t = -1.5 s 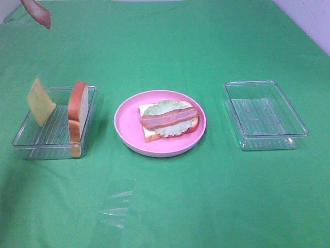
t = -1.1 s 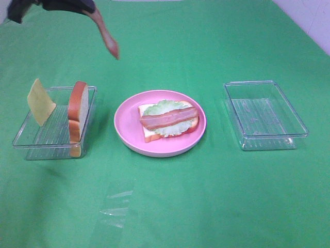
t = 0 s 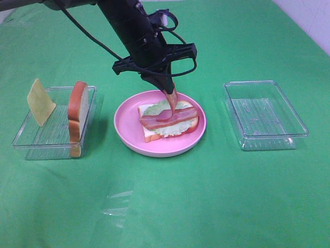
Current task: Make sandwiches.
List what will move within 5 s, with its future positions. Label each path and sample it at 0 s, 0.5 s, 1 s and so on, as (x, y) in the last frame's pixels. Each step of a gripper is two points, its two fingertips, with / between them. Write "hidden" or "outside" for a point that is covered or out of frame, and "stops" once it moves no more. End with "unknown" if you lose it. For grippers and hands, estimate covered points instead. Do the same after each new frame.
bacon strip: (170, 104) (176, 107) (181, 109) (183, 112) (176, 114) (165, 117) (162, 119) stops
black robot gripper: (169, 94)/(172, 92) (176, 94)/(179, 92) (183, 94)/(186, 92) (184, 96)/(187, 95) (170, 99)/(174, 98) (146, 100)/(175, 100) (142, 82)/(188, 79) (109, 28)/(160, 25) (43, 45)/(96, 41) (2, 64)/(45, 59) (0, 74)/(37, 69)

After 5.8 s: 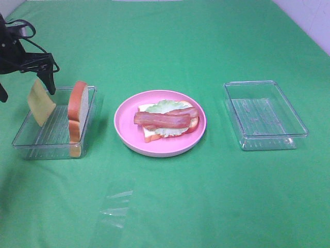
yellow cheese slice: (41, 103) (41, 103) (41, 103) (41, 103) (43, 88) (46, 70) (55, 52) (111, 37) (148, 45) (160, 78) (173, 110)
black robot gripper: (4, 102)/(53, 95) (1, 100)/(49, 94) (7, 99)/(45, 94) (20, 101)/(38, 98) (27, 86)/(38, 84) (33, 66)/(40, 66) (46, 48)/(50, 48) (104, 32)/(108, 32) (142, 40)/(145, 40) (153, 73)/(156, 72) (164, 106)/(167, 105)

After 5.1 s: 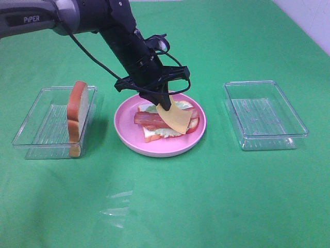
white bread slice: (78, 117) (78, 117) (78, 117) (78, 117) (78, 117) (78, 117) (77, 117) (76, 117) (74, 118) (72, 118) (70, 113)
black robot gripper: (165, 110)/(168, 109) (153, 85)/(185, 82) (120, 51)/(166, 48) (72, 46)/(124, 40) (46, 82)/(101, 76) (43, 106)/(99, 102) (50, 114)/(100, 110) (60, 115)/(92, 114) (66, 114)/(84, 117) (62, 113)/(80, 116) (60, 107)/(78, 111)

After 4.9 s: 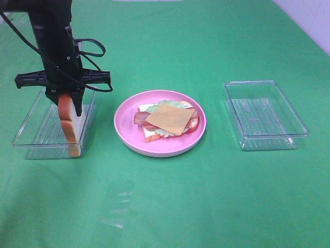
white bread slice: (72, 118) (66, 100) (73, 61) (103, 58) (147, 83) (164, 100) (163, 103) (157, 102) (151, 108) stops
black robot gripper: (62, 113)/(79, 116) (54, 91)/(73, 96) (59, 51)/(80, 55) (90, 52)/(108, 51) (135, 82)/(150, 75) (153, 101)/(166, 92) (153, 105)/(165, 96) (130, 101)/(168, 82) (72, 44)/(119, 37) outside outside

